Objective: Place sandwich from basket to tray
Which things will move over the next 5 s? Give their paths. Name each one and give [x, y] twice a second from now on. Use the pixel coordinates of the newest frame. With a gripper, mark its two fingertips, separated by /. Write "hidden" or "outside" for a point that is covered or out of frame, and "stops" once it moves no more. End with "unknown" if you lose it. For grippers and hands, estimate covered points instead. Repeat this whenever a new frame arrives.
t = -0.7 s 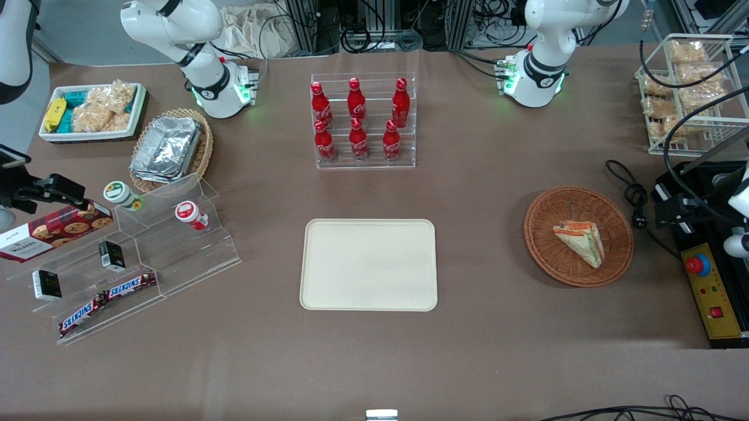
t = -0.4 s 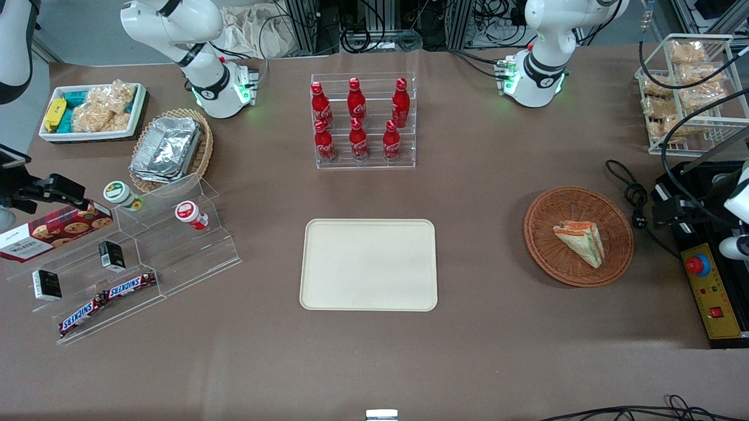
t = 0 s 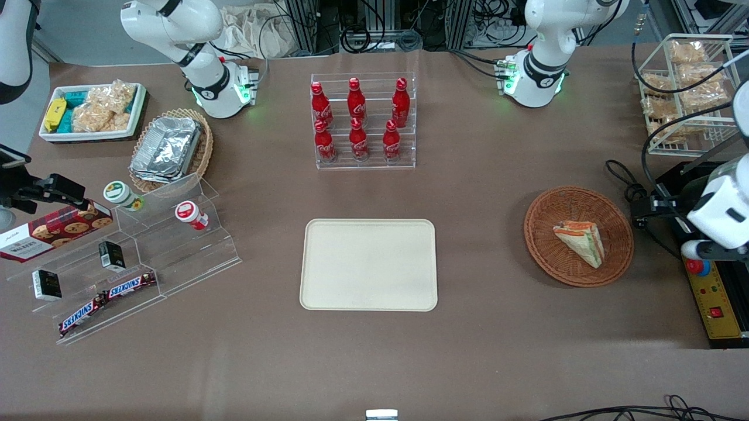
wrapped triangular sandwich: [582, 241] [582, 241] [582, 241] [582, 241] [589, 236] [609, 221] [628, 206] [524, 223] hidden hidden hidden
gripper: [632, 221]/[680, 222] [613, 242]/[650, 235] [585, 257]/[613, 241] [581, 256]/[605, 238] [582, 251]/[597, 239] [597, 230]/[605, 224] [627, 213]/[634, 210] [522, 238]/[529, 237] [444, 253]/[450, 254] [422, 266]/[428, 267] [411, 268]/[426, 270]

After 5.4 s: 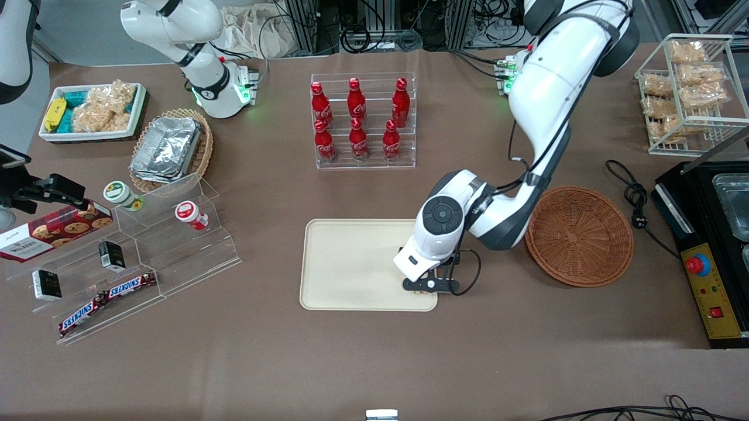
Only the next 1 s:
gripper: [409, 267]/[441, 268] [473, 270]/[515, 266] [588, 238]/[638, 236]

